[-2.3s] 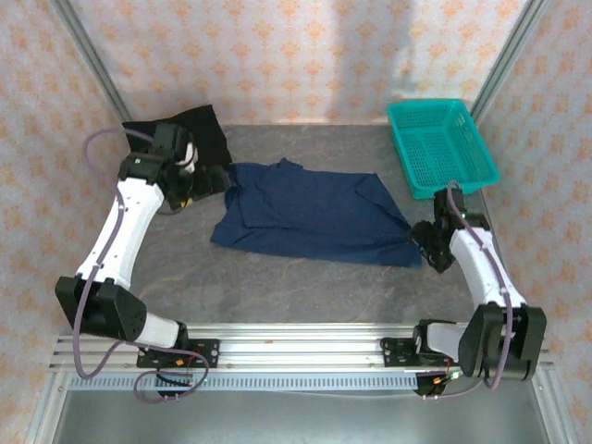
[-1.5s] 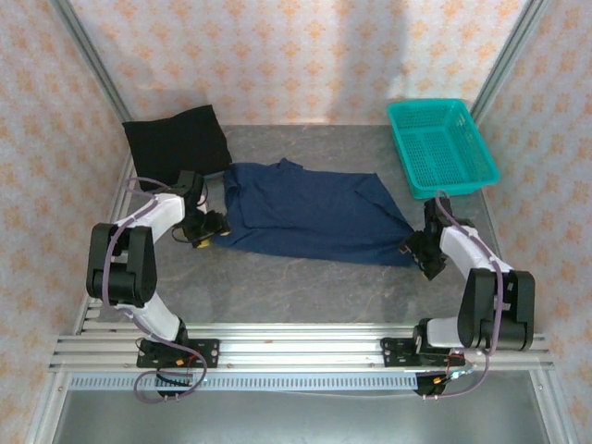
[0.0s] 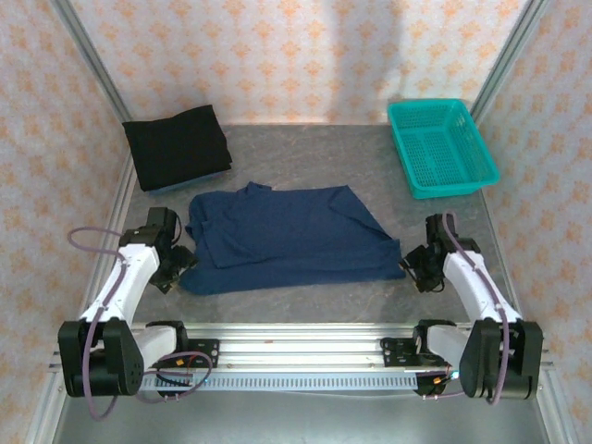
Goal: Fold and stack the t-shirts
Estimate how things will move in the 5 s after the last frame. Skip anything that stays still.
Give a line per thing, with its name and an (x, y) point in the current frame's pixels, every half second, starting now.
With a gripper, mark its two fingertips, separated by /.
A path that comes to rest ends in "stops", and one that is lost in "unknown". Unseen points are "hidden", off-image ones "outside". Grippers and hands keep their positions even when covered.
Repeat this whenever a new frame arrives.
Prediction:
robot's left gripper: (171, 283)/(189, 267) (202, 255)/(222, 240) (211, 267)/(230, 253) (210, 274)/(230, 261) (209, 277)/(228, 264) (202, 283)/(222, 270) (196, 289)/(215, 276) (194, 290)/(213, 277) stops
robot's right gripper: (404, 268)/(414, 282) (362, 218)/(381, 226) (334, 206)/(353, 204) (329, 199)/(344, 199) (330, 204)/(343, 203) (338, 201)/(338, 201) (354, 195)/(355, 195) (367, 166)/(367, 166) (371, 175)/(373, 174) (364, 171)/(379, 171) (358, 192)/(370, 193)

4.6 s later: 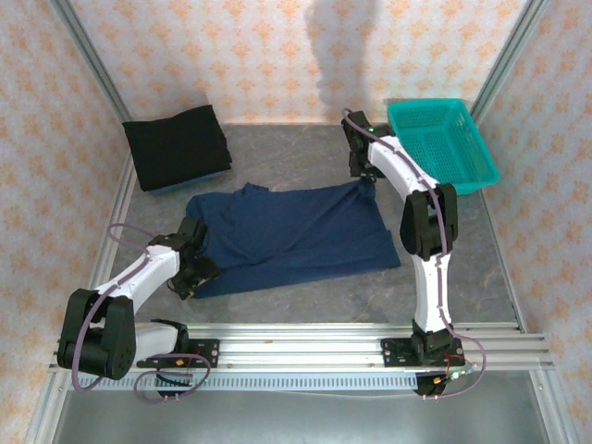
robot's left gripper: (192, 290)/(212, 278) (191, 292)/(212, 279) (191, 293)/(211, 280) (192, 266)/(213, 252) (188, 264)/(209, 249) (212, 272)/(229, 258) (219, 272)/(231, 262) (223, 267)/(225, 266) (217, 264)/(225, 258) (217, 265)/(224, 260) (222, 263)/(222, 263)
robot's right gripper: (363, 173)/(378, 173) (359, 193)/(371, 193) (391, 172)/(400, 173) (366, 202)/(380, 205) (382, 250)/(394, 256) (390, 260)/(405, 268) (377, 232)/(401, 246) (372, 227)/(396, 240) stops

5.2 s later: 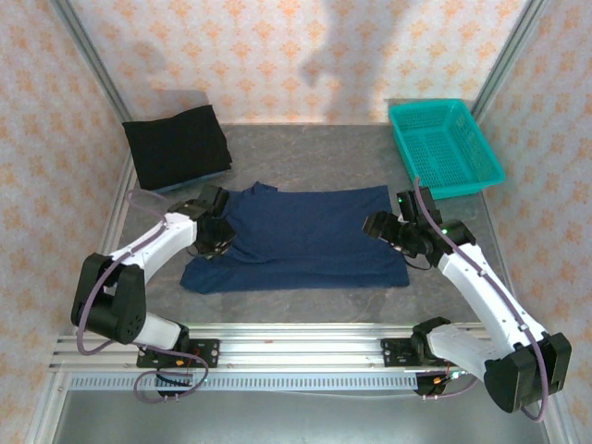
navy blue t-shirt: (297, 240) (297, 240) (297, 240) (297, 240) (297, 242) (297, 244) (298, 247) (302, 250) stops
robot's left gripper: (225, 247)/(225, 247) (241, 226)/(241, 226) (255, 220)/(255, 220) (264, 215)/(265, 215) (230, 196)/(257, 187) (214, 257)/(223, 253) (215, 274)/(225, 269) (212, 196)/(237, 186) (238, 193)/(257, 195) (246, 198)/(263, 200) (261, 204)/(261, 204)
robot's right gripper: (371, 227)/(396, 240) (370, 227)/(395, 240) (370, 229)/(395, 242) (367, 235)/(392, 247) (364, 238)/(388, 250) (375, 252)/(386, 258) (391, 269)/(402, 274) (365, 239)/(392, 250) (342, 206)/(368, 213) (343, 215)/(369, 221) (344, 214)/(371, 220)

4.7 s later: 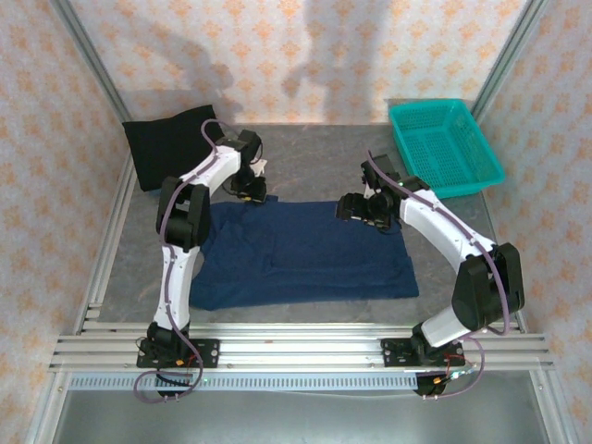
navy blue t-shirt: (302, 251) (302, 251) (304, 258) (304, 260) stops
robot's left gripper: (254, 200)/(260, 201) (257, 207)/(257, 207) (259, 220)/(259, 220) (247, 258)/(267, 261) (231, 223)/(252, 216) (250, 235)/(268, 232) (285, 262)/(300, 264) (294, 255)/(313, 257) (253, 223)/(269, 222) (257, 227)/(270, 228) (264, 231)/(268, 231)

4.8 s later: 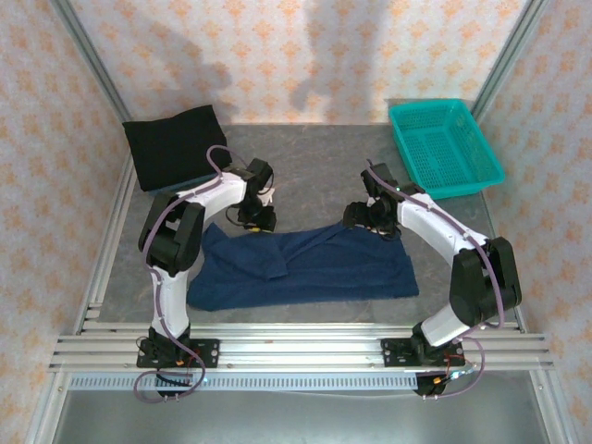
navy blue t-shirt: (304, 265) (304, 263) (303, 261) (302, 257) (298, 252) (297, 251) (297, 250) (298, 247) (299, 243) (300, 241) (302, 248)
robot's left gripper: (261, 229)/(270, 230) (266, 228)/(266, 228) (254, 209)/(254, 209) (236, 193)/(236, 193) (209, 164)/(209, 164) (211, 159)/(211, 159) (211, 158)/(211, 158) (203, 148)/(203, 148) (209, 151)/(209, 151) (210, 156)/(210, 156) (201, 188)/(201, 188)
robot's right gripper: (350, 224)/(377, 229) (350, 224)/(376, 229) (365, 210)/(391, 219) (373, 195)/(395, 204) (372, 195)/(388, 202) (375, 193)/(386, 198) (377, 193)/(378, 193) (392, 189)/(392, 189) (395, 186)/(395, 186) (397, 177)/(398, 177) (403, 193)/(403, 194)

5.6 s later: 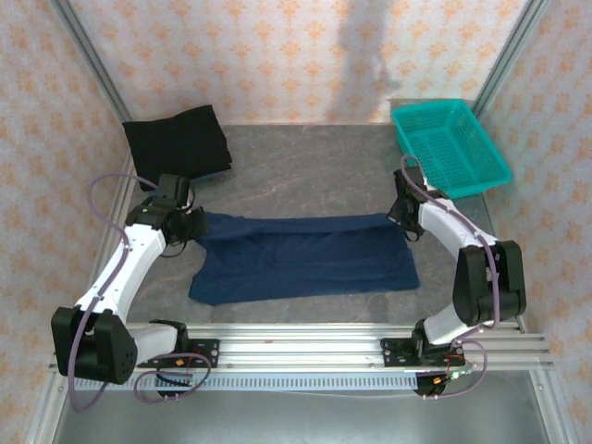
robot's left gripper: (197, 228)/(197, 228) (195, 247)/(195, 247) (192, 258)/(192, 258) (194, 279)/(194, 279) (187, 254)/(208, 239) (211, 244)/(227, 242) (221, 241)/(234, 241) (227, 247)/(227, 247) (235, 268)/(235, 268) (235, 288)/(238, 288) (246, 274)/(256, 273)
robot's right gripper: (407, 220)/(408, 220) (409, 232)/(409, 233) (411, 240)/(411, 240) (410, 252)/(411, 252) (396, 240)/(417, 256) (367, 225)/(392, 238) (365, 224)/(390, 237) (365, 220)/(391, 232) (365, 216)/(391, 228) (375, 228)/(401, 242) (376, 229)/(402, 242)

